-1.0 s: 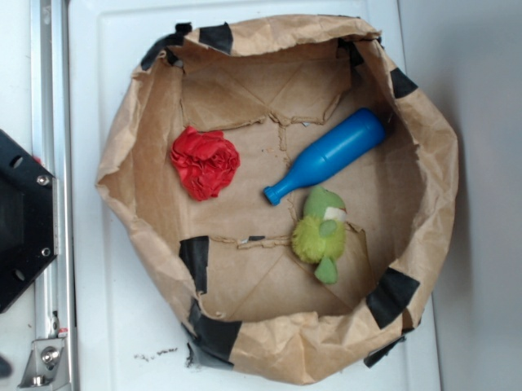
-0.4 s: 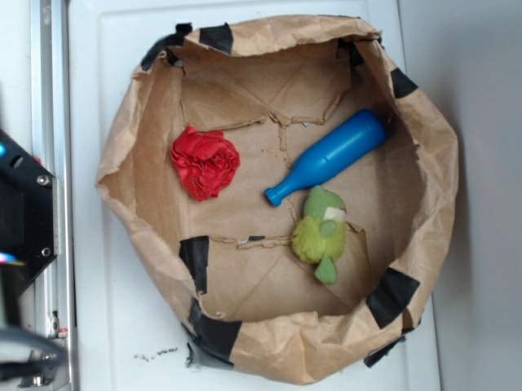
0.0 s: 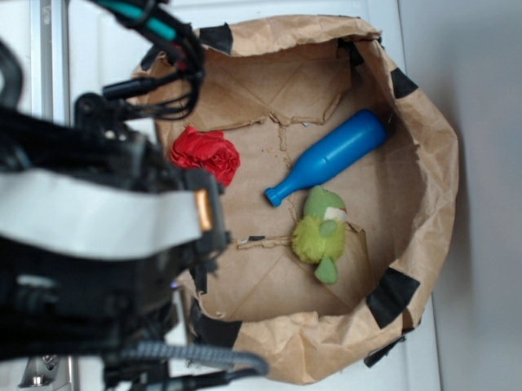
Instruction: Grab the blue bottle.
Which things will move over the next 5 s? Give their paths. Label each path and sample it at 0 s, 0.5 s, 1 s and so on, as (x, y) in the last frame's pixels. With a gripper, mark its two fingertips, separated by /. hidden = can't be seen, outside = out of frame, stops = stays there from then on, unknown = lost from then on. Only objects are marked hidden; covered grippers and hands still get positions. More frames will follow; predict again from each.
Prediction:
blue plastic bottle: (329, 157) hidden (329, 157) (329, 157) (329, 157) (330, 154) (326, 150) (322, 146) (322, 151) (329, 150) (332, 149)
green plush bird: (321, 233) hidden hidden hidden (317, 237) (303, 225) (294, 219) (294, 220) (244, 193) stops
robot's right gripper: (134, 201)/(140, 326) (264, 194)/(292, 292) (291, 189)/(322, 278) (294, 175)/(327, 259) (321, 175)/(345, 249) (351, 164)/(374, 234) (363, 143)/(385, 209) (344, 131)/(369, 198) (290, 135)/(322, 198) (303, 134)/(331, 188) (307, 135)/(334, 186)

